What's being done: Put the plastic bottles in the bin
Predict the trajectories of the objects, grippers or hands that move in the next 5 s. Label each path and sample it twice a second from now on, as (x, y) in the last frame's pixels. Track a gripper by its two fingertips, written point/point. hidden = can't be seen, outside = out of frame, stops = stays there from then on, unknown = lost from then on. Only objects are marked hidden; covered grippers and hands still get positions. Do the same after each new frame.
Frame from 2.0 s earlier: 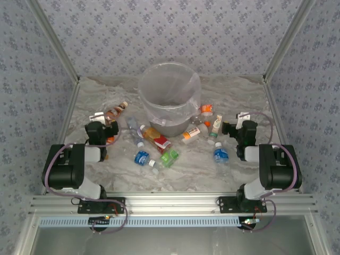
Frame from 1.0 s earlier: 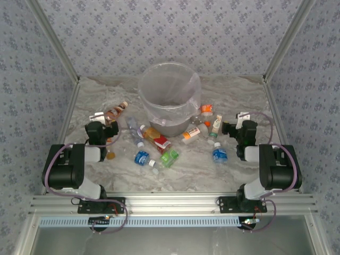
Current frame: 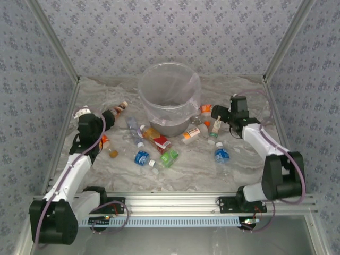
small bottle with cream and green label: (215, 129) (215, 129) (215, 129) (223, 120) (203, 111) (184, 102) (168, 95) hidden hidden (165, 108) (165, 108)
orange-label bottle with yellow cap: (106, 143) (105, 143) (105, 143) (104, 144) (104, 144) (104, 144) (104, 144) (104, 144) (104, 144) (108, 140) (108, 125)
robot's left gripper: (90, 123)/(107, 113) (95, 131)/(111, 120) (94, 136)/(110, 125) (90, 141)/(105, 128) (89, 143)/(103, 129) (88, 147)/(101, 132) (91, 151)/(105, 137) (95, 150)/(107, 137) (99, 143)/(108, 133) (103, 138)/(110, 131) (100, 119)/(109, 114)
robot's right gripper: (216, 111)/(233, 117) (210, 116)/(225, 121) (214, 116)/(223, 119) (224, 103)/(233, 107) (210, 71)/(219, 73) (165, 62)/(174, 60) (160, 74)/(174, 70) (186, 84)/(207, 77) (208, 96)/(230, 96) (213, 96)/(234, 98) (215, 98)/(235, 102)

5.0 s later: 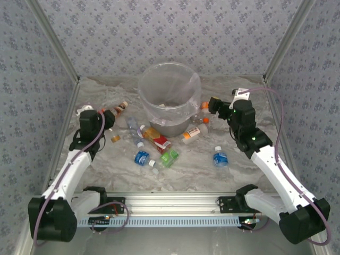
orange-label bottle with yellow cap: (108, 125) (127, 73) (152, 80) (164, 90) (169, 103) (170, 113) (171, 122) stops
water bottle with light blue label: (221, 163) (223, 163) (222, 163) (222, 163) (223, 163) (223, 163) (223, 163) hidden hidden hidden (224, 126)
robot's left gripper: (100, 119)/(109, 113) (123, 64)/(133, 63) (155, 70)/(164, 72) (169, 89)/(178, 93) (168, 88)/(181, 94) (156, 78)/(174, 84) (122, 97)/(143, 95) (102, 110)/(121, 102) stops
robot's right gripper: (215, 98)/(235, 102) (216, 99)/(236, 104) (219, 103)/(239, 108) (219, 109)/(240, 114) (220, 116)/(240, 120) (215, 140)/(235, 143) (214, 153)/(233, 157) (212, 164)/(231, 167) (211, 164)/(226, 166) (213, 158)/(225, 160) (217, 131)/(229, 135)

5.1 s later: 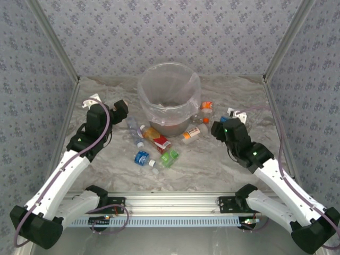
water bottle with light blue label: (224, 126) (214, 90) (182, 85) (166, 90) (165, 99) (168, 103) stops
robot's left gripper: (102, 113)/(120, 103) (102, 114)/(120, 105) (102, 117)/(120, 107) (101, 118)/(119, 108) (102, 120)/(120, 110) (101, 121)/(119, 111) (95, 127)/(110, 115) (98, 112)/(116, 108) (106, 105)/(122, 109) (107, 112)/(120, 118) (110, 114)/(118, 119)
robot's right gripper: (217, 124)/(229, 127) (205, 88)/(218, 89) (172, 76)/(185, 72) (160, 90)/(171, 85) (162, 102)/(174, 95) (160, 100)/(176, 91) (170, 91)/(192, 84) (194, 96)/(216, 93) (205, 97)/(227, 96) (208, 97)/(230, 97) (210, 98)/(232, 99)

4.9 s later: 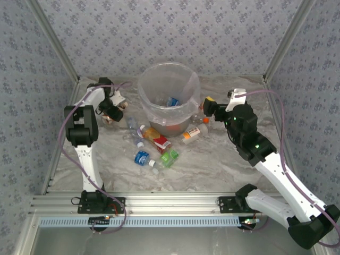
brown coffee bottle: (114, 113) (115, 109) (110, 87) (113, 76) (129, 70) (156, 73) (166, 86) (164, 105) hidden hidden hidden
robot's left gripper: (109, 114)/(118, 119) (111, 112)/(118, 115) (106, 90)/(114, 92) (109, 81)/(117, 81) (128, 69)/(137, 68) (155, 74)/(165, 77) (159, 82)/(170, 87) (157, 85)/(172, 93) (147, 84)/(168, 93) (118, 98)/(139, 96) (101, 107)/(120, 99)
robot's right gripper: (209, 98)/(231, 99) (211, 98)/(233, 99) (211, 99)/(233, 100) (208, 100)/(229, 101) (204, 100)/(225, 101) (204, 101)/(225, 102) (205, 102)/(225, 103) (208, 104)/(228, 105) (215, 106)/(235, 110) (210, 107)/(228, 112) (203, 103)/(219, 107)

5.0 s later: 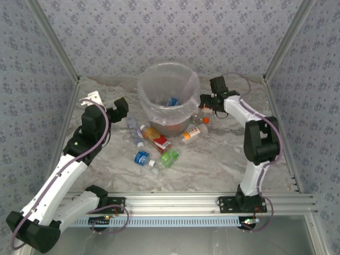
orange-label bottle with orange cap: (207, 107) (208, 107) (208, 106) (213, 106) (217, 96) (209, 82) (191, 82) (169, 86) (177, 98) stops
robot's left gripper: (101, 107)/(120, 99) (99, 107)/(118, 99) (98, 107)/(118, 99) (99, 107)/(118, 99) (102, 108)/(121, 100) (107, 108)/(125, 101) (109, 108)/(128, 102) (109, 109)/(128, 101) (109, 109)/(128, 102) (110, 111)/(129, 104) (112, 114)/(130, 105)
robot's right gripper: (203, 103)/(219, 107) (202, 103)/(215, 106) (205, 106)/(215, 107) (210, 104)/(219, 106) (214, 90)/(223, 92) (205, 74)/(215, 74) (173, 71)/(182, 67) (162, 84)/(172, 79) (162, 87)/(175, 80) (168, 85)/(184, 78) (186, 86)/(208, 81)

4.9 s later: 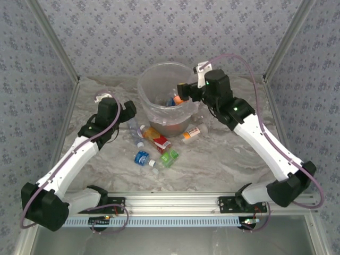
water bottle with dark blue label: (139, 157) (139, 157) (139, 157) (139, 157) (139, 157) (139, 157) (135, 156) (125, 149) (118, 126) (125, 98) (137, 84)
robot's left gripper: (112, 113)/(130, 105) (112, 123)/(129, 113) (120, 153)/(136, 140) (129, 164)/(141, 149) (132, 161)/(140, 147) (133, 159)/(139, 149) (129, 159)/(135, 150) (118, 153)/(126, 145) (110, 126)/(118, 119) (115, 88)/(125, 83) (135, 77)/(144, 74)
robot's right gripper: (182, 84)/(203, 79) (207, 97)/(228, 99) (214, 102)/(235, 106) (215, 103)/(235, 107) (215, 106)/(236, 110) (215, 106)/(236, 110) (213, 106)/(234, 110) (211, 104)/(231, 107) stops

